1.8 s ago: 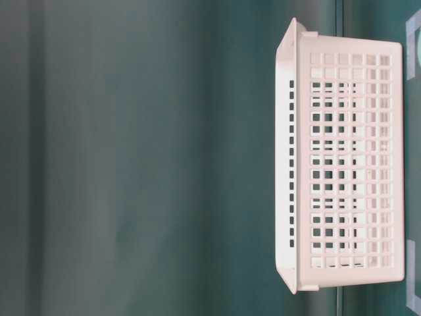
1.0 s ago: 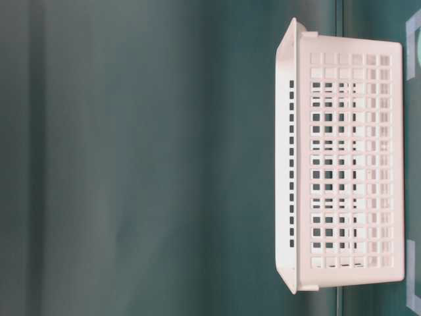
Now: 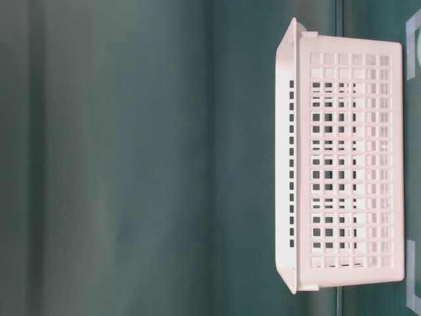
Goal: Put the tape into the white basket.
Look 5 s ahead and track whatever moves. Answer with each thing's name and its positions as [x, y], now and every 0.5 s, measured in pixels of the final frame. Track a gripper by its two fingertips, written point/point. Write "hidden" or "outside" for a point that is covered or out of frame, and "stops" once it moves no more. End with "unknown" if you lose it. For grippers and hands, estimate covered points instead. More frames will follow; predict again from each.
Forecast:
robot's right gripper: outside outside outside/[226, 3] outside outside outside outside outside outside [305, 30]/outside [303, 39]/outside

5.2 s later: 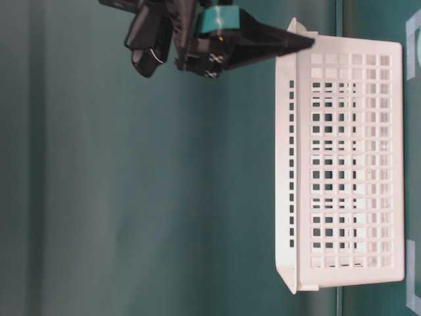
teal tape roll: [420, 47] [420, 47] [420, 47] [420, 47] [420, 47] [420, 47] [420, 47] [420, 47] [413, 47] [380, 44] [347, 41]
robot's right gripper: [306, 57]/outside [345, 62]/outside [377, 79]/[385, 5] [391, 88]/[400, 7] [409, 73]/outside outside outside outside outside outside [345, 72]/[350, 15]

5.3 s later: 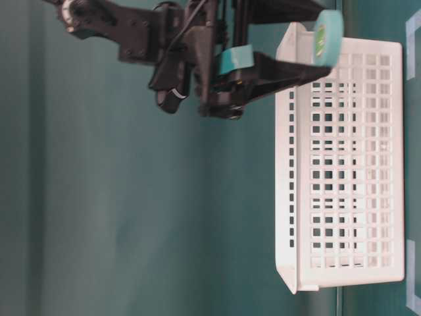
teal tape roll: [328, 39] [280, 43] [266, 50] [260, 72] [263, 95] [345, 96] [380, 96] stops
robot's right gripper: [322, 76]/[327, 20] [275, 81]/[278, 26] [262, 84]/[265, 34] [254, 101]/[259, 55] [256, 123]/[264, 79] [267, 130]/[275, 69] [257, 136]/[266, 76] [232, 145]/[243, 88] [175, 130]/[193, 75] [123, 124]/[153, 80] [103, 90]/[154, 74]

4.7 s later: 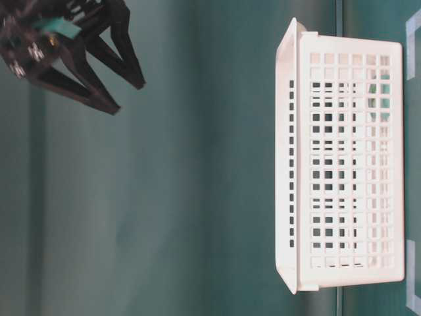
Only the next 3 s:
robot's right gripper: [104, 118]/[143, 83] [106, 72]/[155, 64] outside outside outside outside outside

